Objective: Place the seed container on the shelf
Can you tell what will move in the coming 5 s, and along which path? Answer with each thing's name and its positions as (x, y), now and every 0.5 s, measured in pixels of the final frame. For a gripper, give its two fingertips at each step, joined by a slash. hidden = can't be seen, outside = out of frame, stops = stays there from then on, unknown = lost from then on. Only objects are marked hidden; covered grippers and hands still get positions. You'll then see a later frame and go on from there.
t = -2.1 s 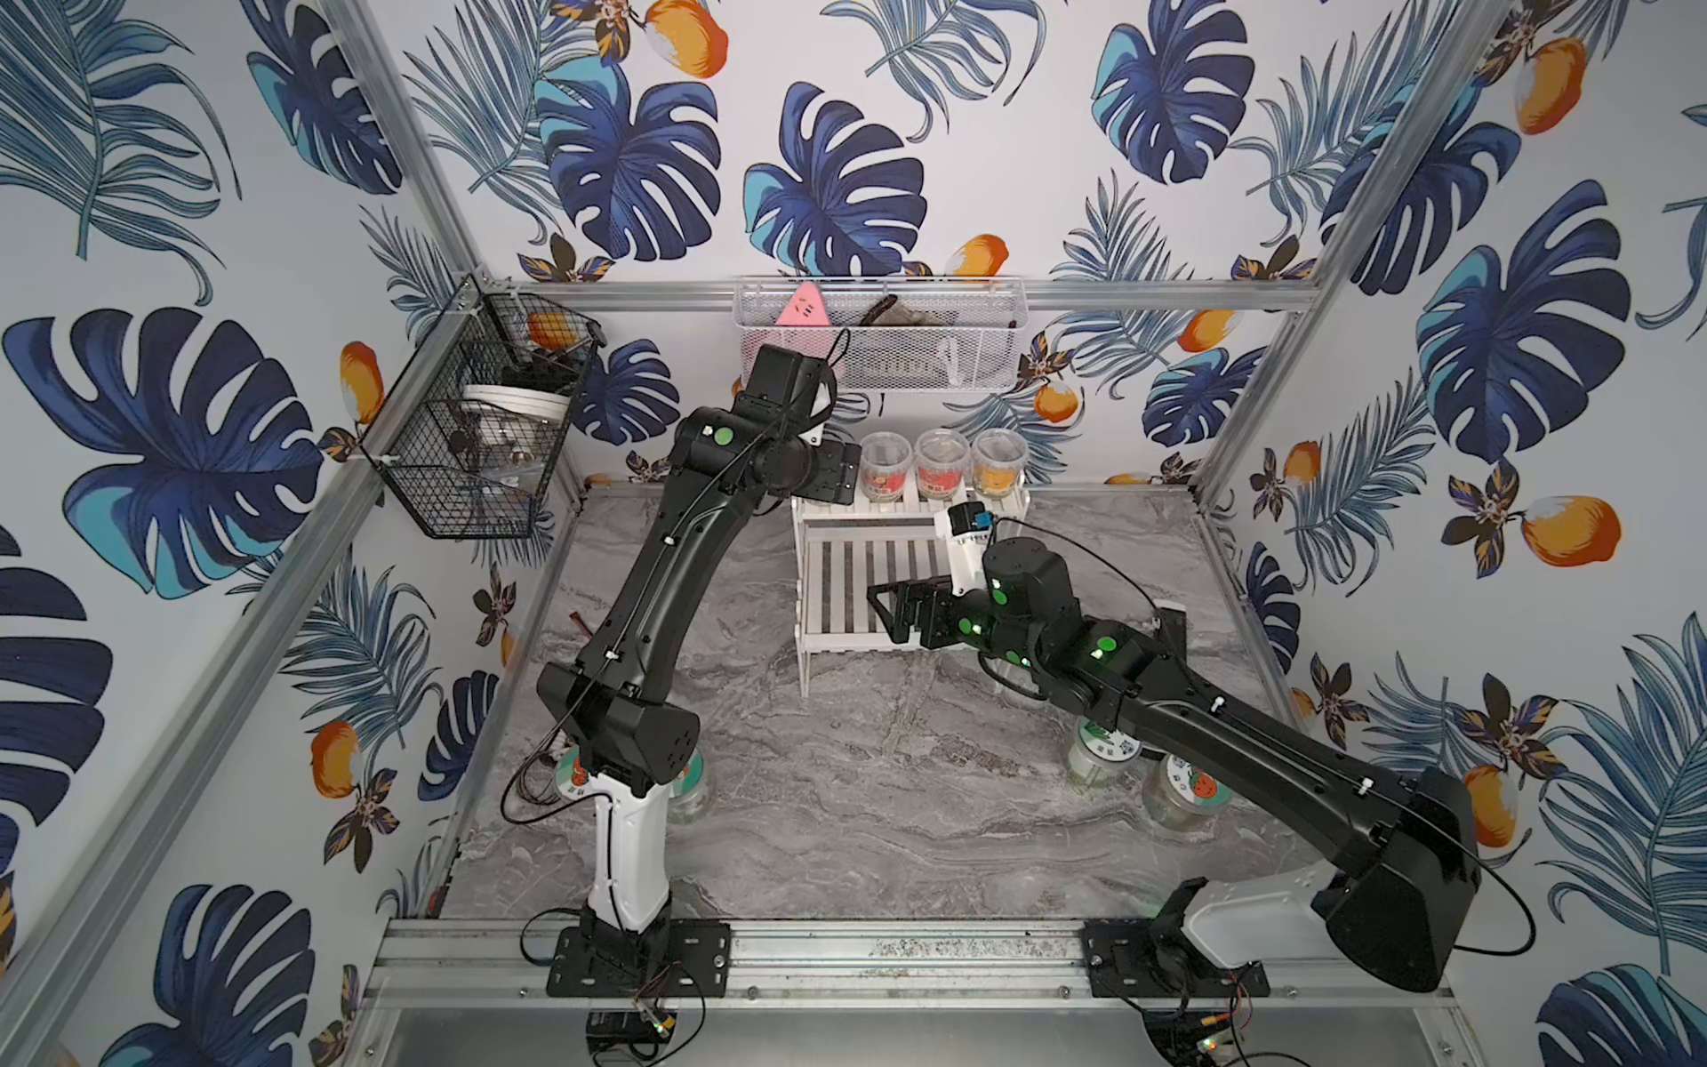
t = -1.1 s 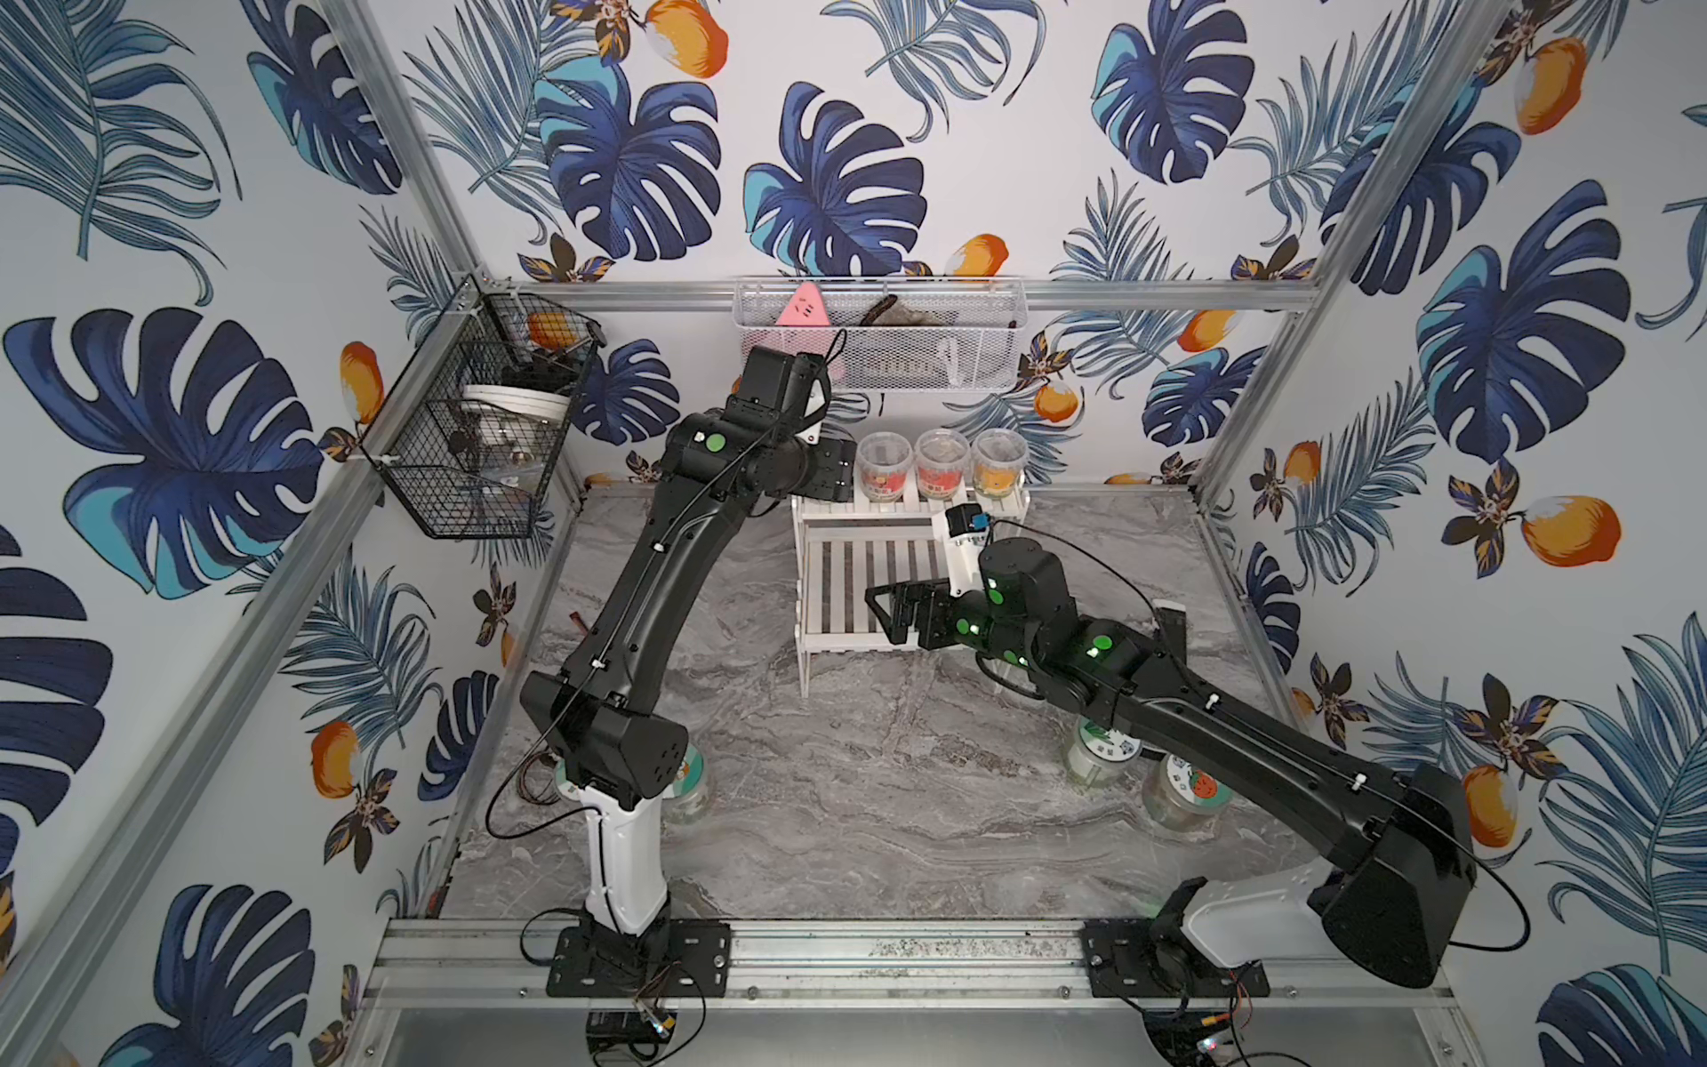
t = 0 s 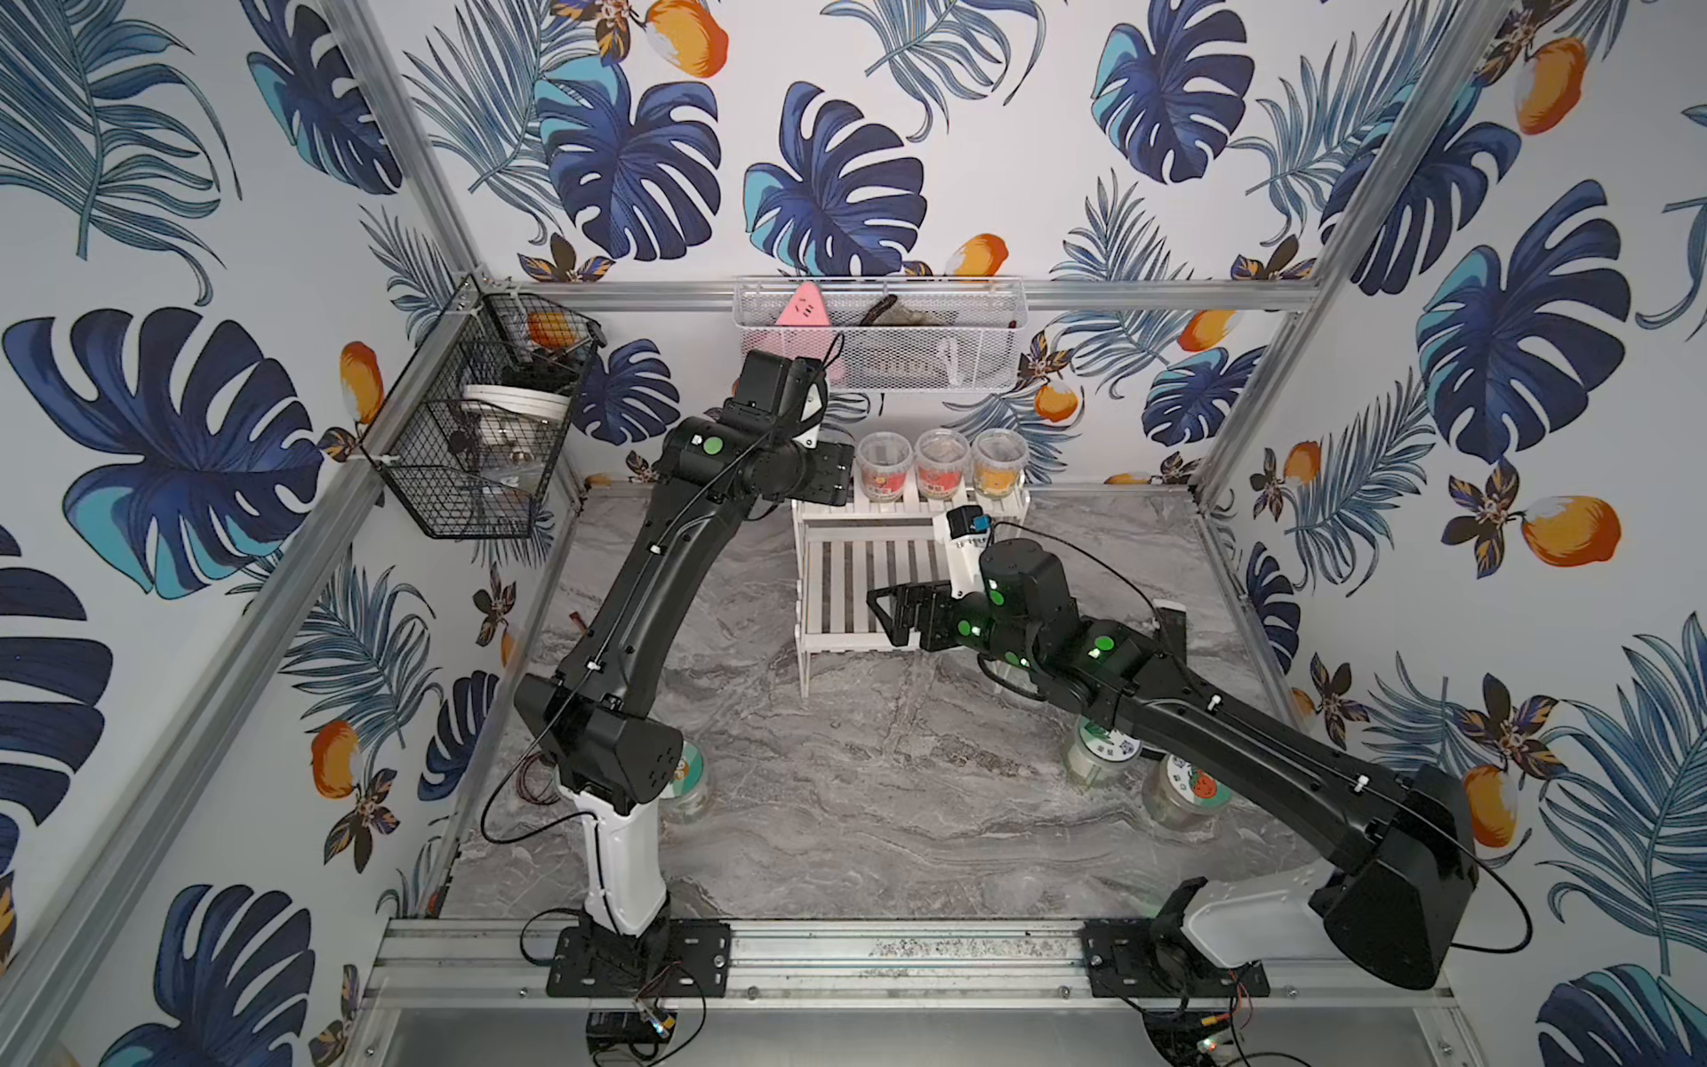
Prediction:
jar with green-print lid: (1102, 752) (1102, 752) (1102, 751) (1102, 747) (1097, 745) (1079, 740) (1030, 735) (1021, 725) (968, 742) (936, 752) (934, 750)
white slatted shelf: (909, 582) (909, 582) (909, 582) (909, 582) (909, 582) (909, 582) (909, 582) (909, 582) (879, 582) (862, 584) (864, 584)
small cup of red seeds: (827, 464) (827, 464) (827, 464) (827, 464) (827, 464) (827, 464) (827, 464) (827, 464) (805, 462) stops
robot's left gripper: (793, 464)/(847, 474) (778, 461)/(847, 474) (774, 537)/(842, 550) (890, 680)/(955, 717) (939, 723)/(1002, 769) (937, 720)/(1000, 765) (921, 723)/(986, 764) (942, 726)/(1010, 758) (909, 725)/(974, 748) (879, 716)/(939, 727) (779, 654)/(848, 653)
robot's right gripper: (870, 597)/(929, 589) (888, 592)/(949, 584) (985, 618)/(1053, 616) (1081, 647)/(1149, 680) (1084, 694)/(1151, 734) (1061, 712)/(1127, 745) (993, 716)/(1054, 728) (1012, 687)/(1065, 704) (968, 719)/(1008, 724) (940, 736)/(983, 730) (930, 681)/(978, 682)

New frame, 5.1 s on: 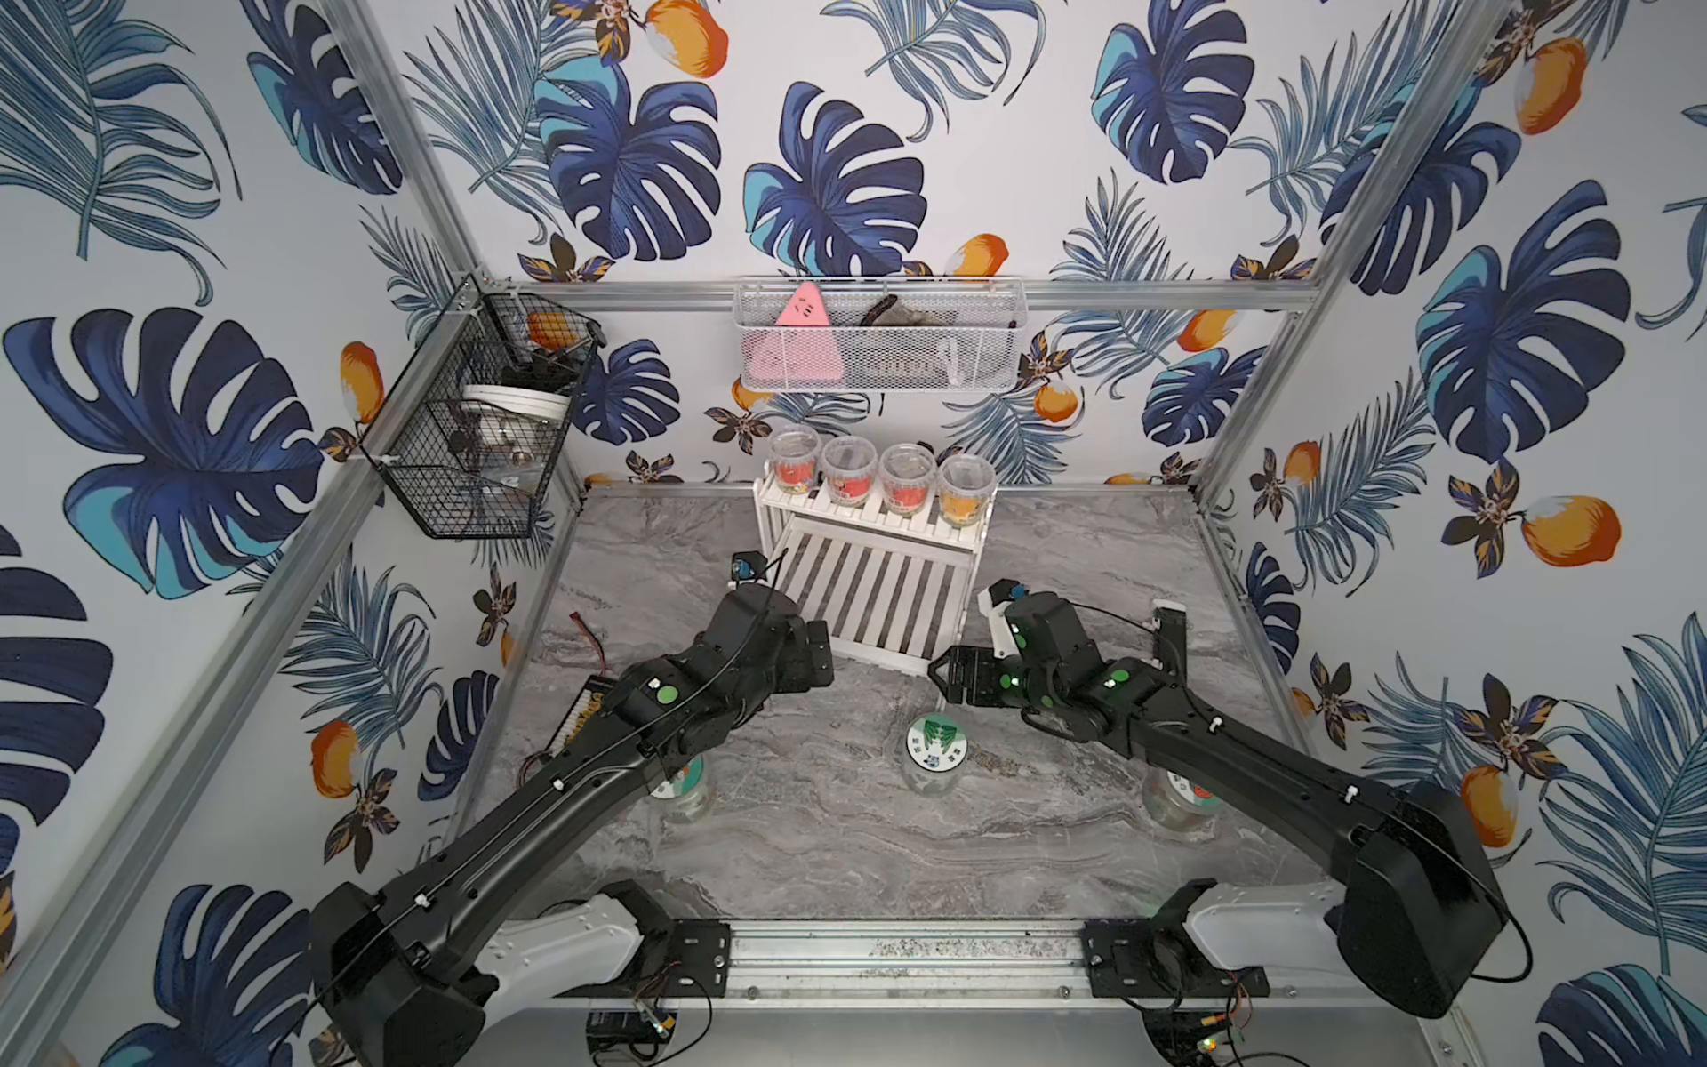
white slatted shelf: (864, 584) (870, 587) (901, 592) stops
small cup of red seeds: (792, 464) (800, 464) (822, 477) stops
robot's left gripper: (756, 641)/(827, 637) (697, 610)/(763, 588) (732, 610)/(789, 590) (768, 630)/(821, 620) (873, 741)/(927, 768) (905, 734)/(965, 781) (919, 721)/(973, 765) (917, 728)/(964, 765) (902, 725)/(963, 767) (908, 730)/(956, 765) (879, 698)/(943, 726)
robot's right gripper: (929, 671)/(978, 674) (956, 657)/(1008, 663) (1000, 649)/(1051, 658) (1005, 650)/(1057, 656) (956, 786)/(999, 763) (969, 781)/(1019, 769) (970, 782)/(1023, 773) (967, 778)/(1020, 767) (965, 773)/(1017, 760) (974, 777)/(1027, 769) (940, 782)/(984, 746)

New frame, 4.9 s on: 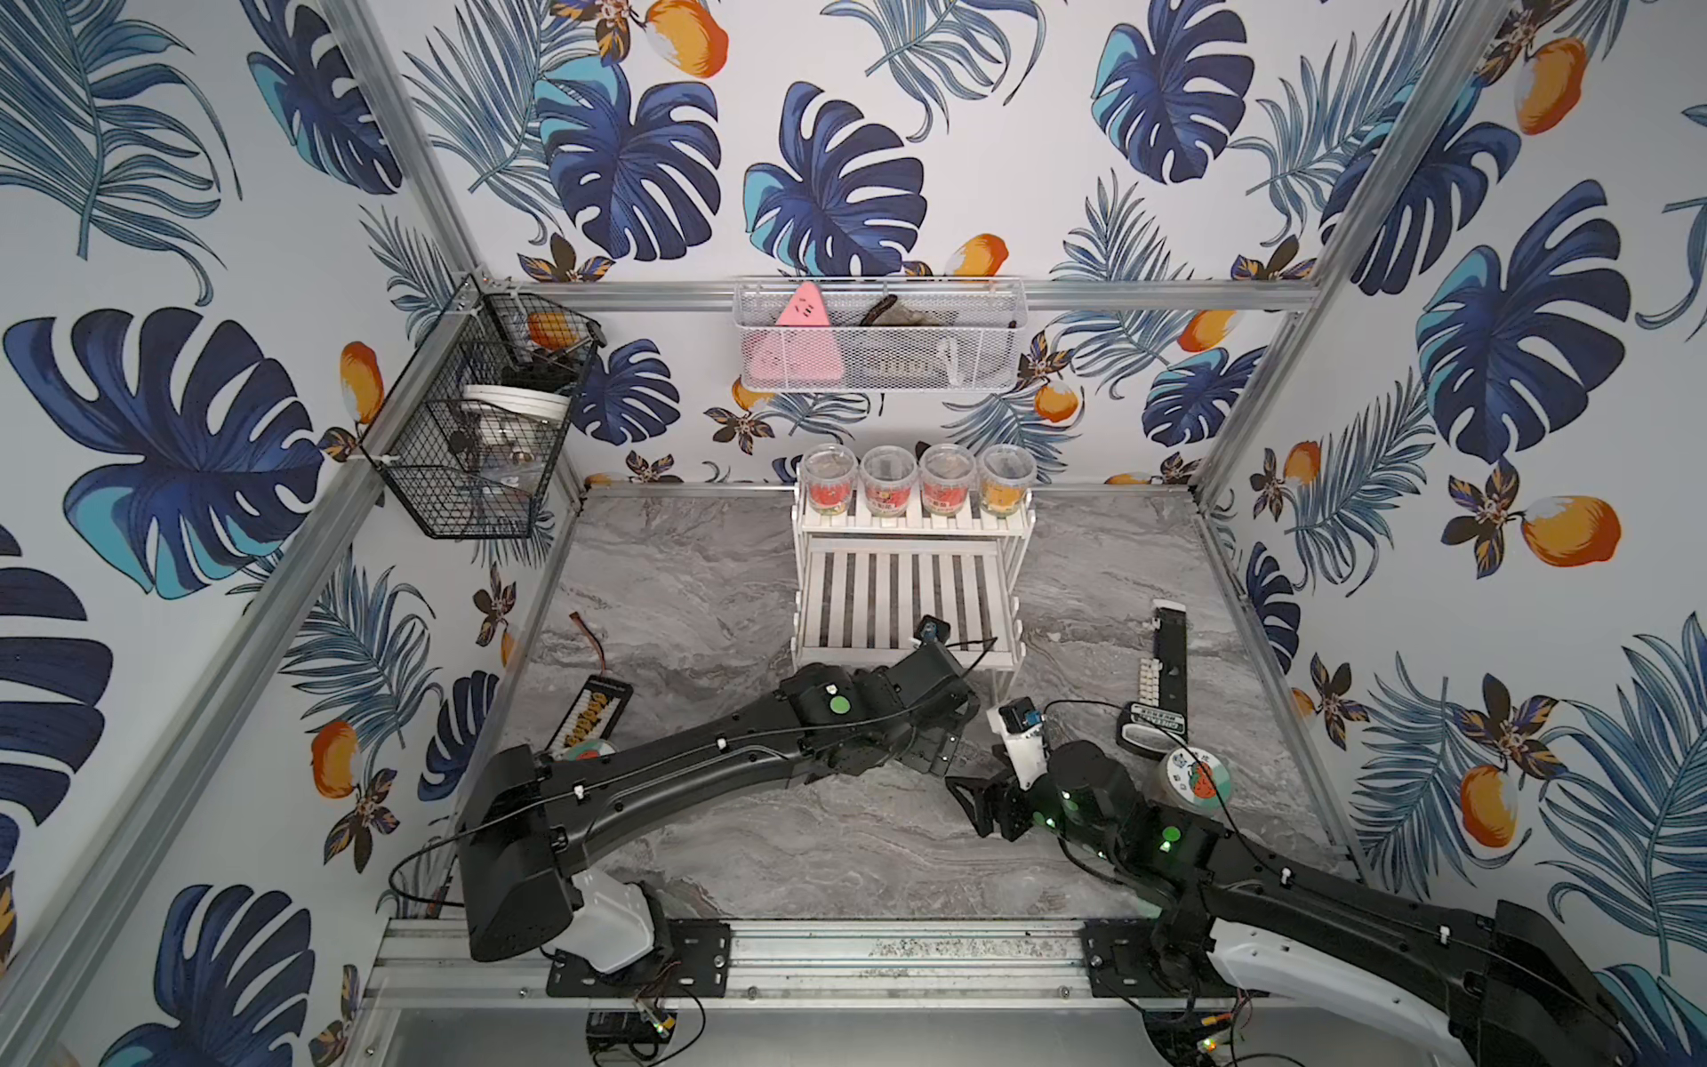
jar with green-print lid: hidden hidden hidden hidden hidden hidden hidden hidden hidden (872, 664) (868, 630)
robot's left gripper: (885, 701)/(947, 731) (848, 691)/(916, 716) (837, 691)/(906, 715) (837, 690)/(906, 713) (833, 685)/(901, 710) (833, 682)/(901, 708) (834, 676)/(902, 704) (839, 670)/(906, 698) (836, 664)/(914, 696) (830, 658)/(907, 679) (752, 631)/(829, 630)
robot's right gripper: (947, 782)/(994, 752) (888, 764)/(928, 706) (866, 761)/(901, 703) (856, 751)/(892, 694) (848, 743)/(886, 686) (848, 736)/(881, 687) (845, 734)/(883, 681) (849, 721)/(886, 669) (851, 711)/(881, 672) (850, 705)/(884, 671) (848, 659)/(888, 631)

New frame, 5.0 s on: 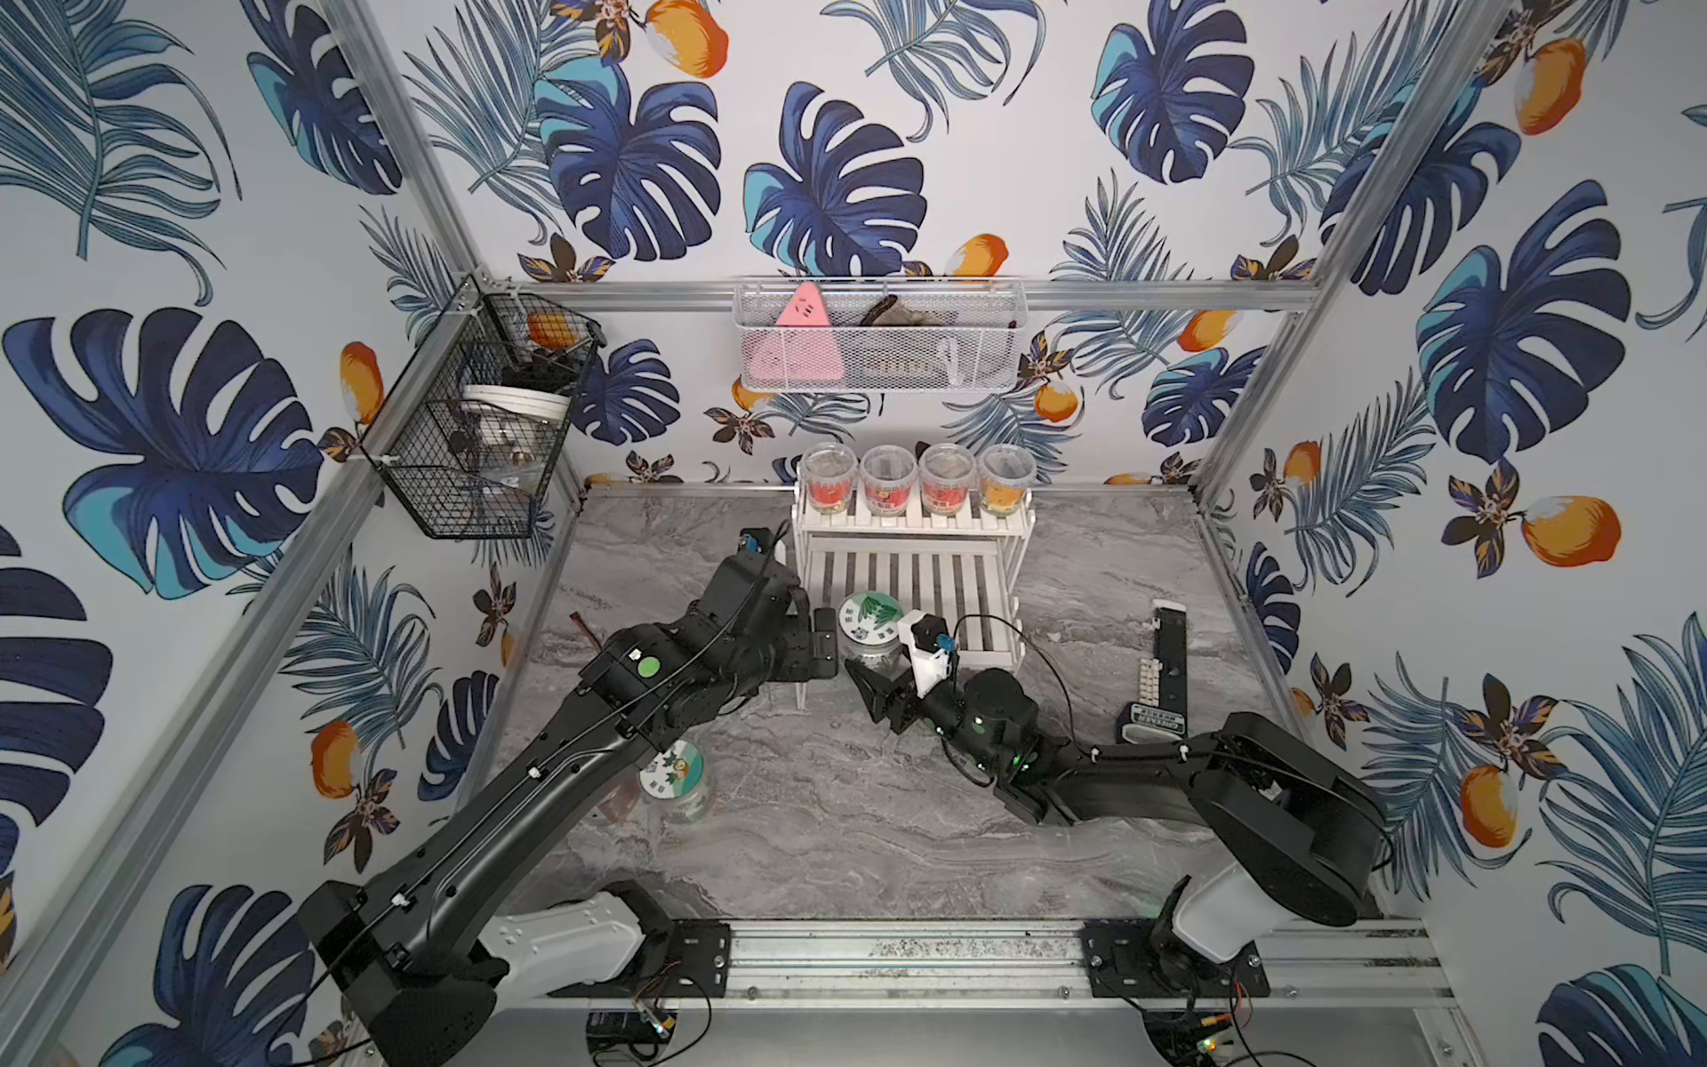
jar with green-print lid: (870, 632) (852, 604) (842, 589) (841, 587) (839, 576) (838, 563) stops
robot's left gripper: (758, 631)/(836, 631) (725, 646)/(795, 631) (729, 653)/(796, 637) (736, 652)/(802, 636) (735, 653)/(800, 636) (732, 655)/(798, 639) (732, 656)/(798, 639) (732, 656)/(798, 640) (741, 665)/(805, 654) (822, 686)/(886, 695) (917, 737)/(985, 772)
robot's right gripper: (848, 661)/(887, 632) (834, 632)/(876, 606) (822, 627)/(876, 595) (837, 636)/(877, 612) (829, 605)/(871, 588) (830, 587)/(870, 573) (828, 585)/(868, 572) (829, 584)/(874, 570) (894, 632)/(947, 613) (1098, 639)/(1174, 669) (1204, 707)/(1264, 774)

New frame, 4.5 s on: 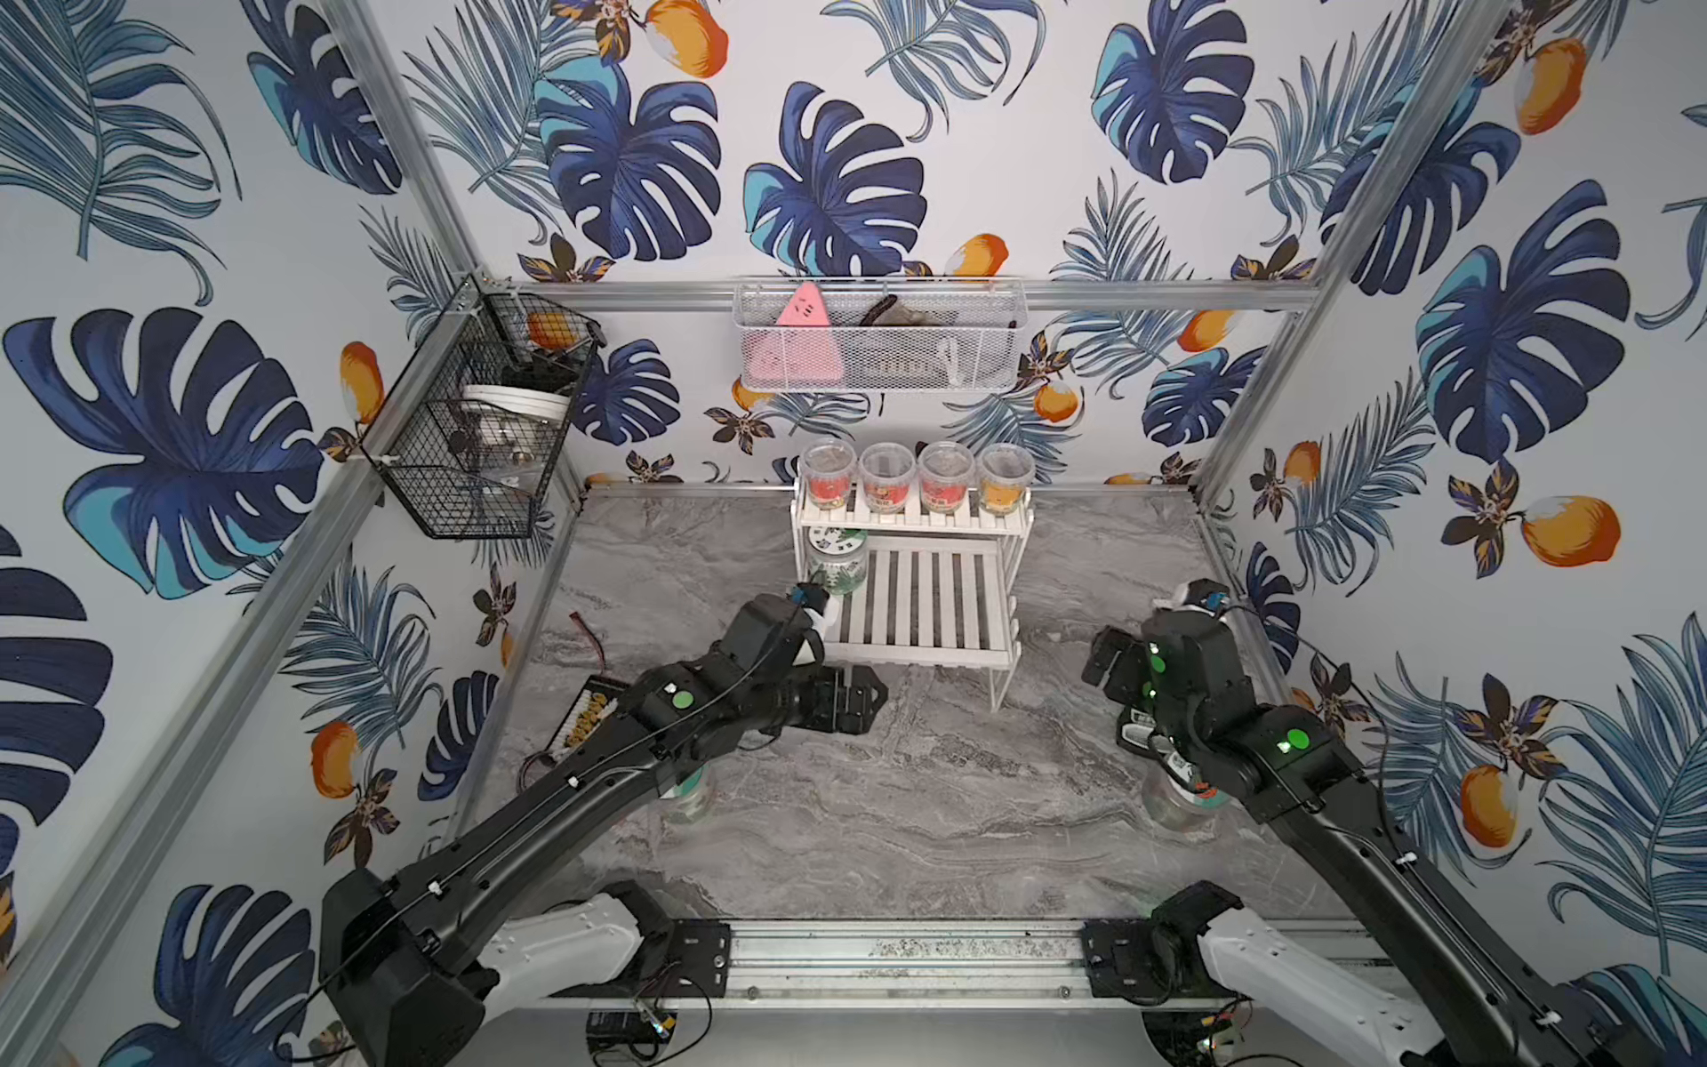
jar with carrot-print lid: (1184, 790) (1184, 790) (1176, 790) (1136, 790) (1096, 790) hidden (926, 790) (926, 790) (926, 790) hidden hidden
robot's left gripper: (822, 686)/(887, 695) (917, 737)/(985, 772) (912, 727)/(980, 765) (904, 717)/(972, 753) (878, 711)/(946, 741) (807, 711)/(878, 719) (774, 718)/(845, 716) (819, 730)/(880, 743) (888, 756)/(946, 806) stops
robot's right gripper: (1098, 639)/(1174, 669) (1204, 707)/(1264, 774) (1183, 742)/(1240, 808) (1153, 756)/(1206, 811) (1069, 769)/(1132, 804) (962, 808)/(1025, 801) (898, 816)/(943, 775) (922, 823)/(968, 774) (944, 834)/(991, 801) stops

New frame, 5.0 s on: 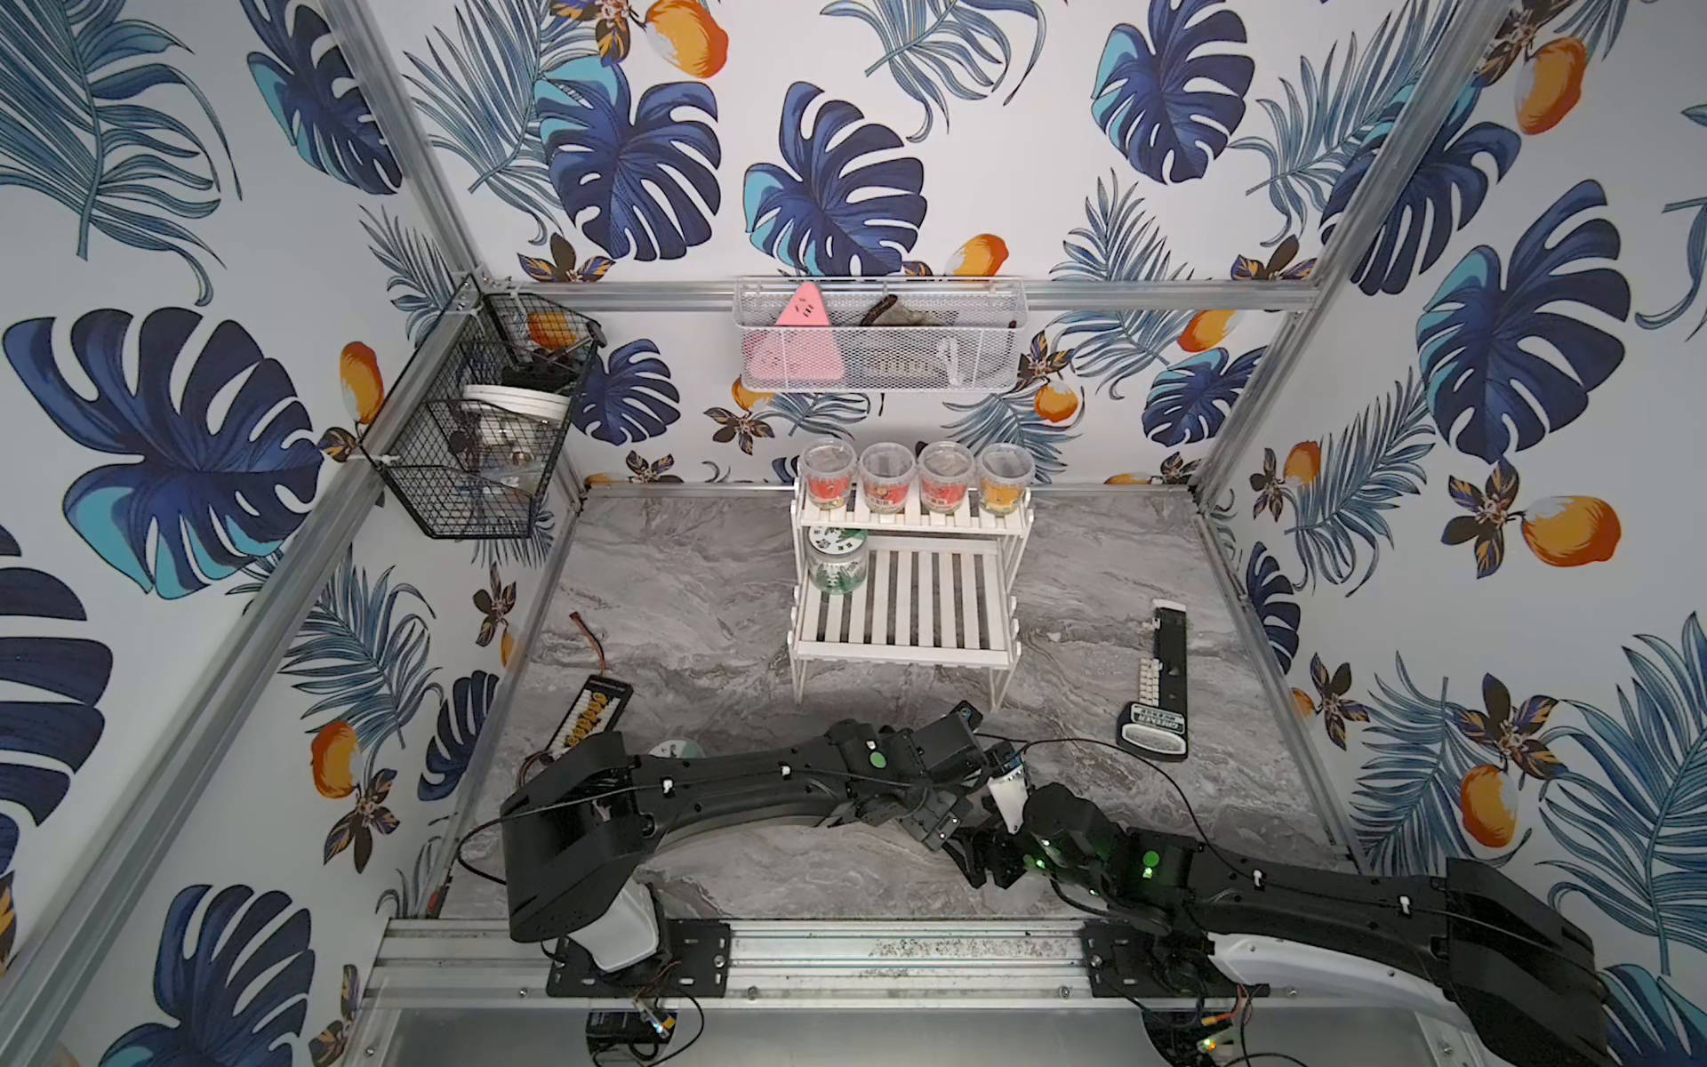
robot's left gripper: (899, 763)/(949, 813) (858, 715)/(922, 742) (838, 705)/(908, 724) (836, 702)/(907, 720) (837, 700)/(909, 718) (833, 691)/(904, 711) (845, 696)/(912, 726) (860, 691)/(926, 726) (857, 688)/(929, 722) (784, 666)/(860, 672) (778, 673)/(854, 677)
robot's right gripper: (938, 837)/(983, 804) (921, 808)/(968, 759) (884, 772)/(927, 714) (866, 770)/(907, 709) (861, 756)/(899, 696) (857, 742)/(891, 690) (859, 749)/(894, 693) (869, 743)/(895, 694) (878, 727)/(911, 684) (894, 649)/(940, 621) (895, 629)/(946, 606)

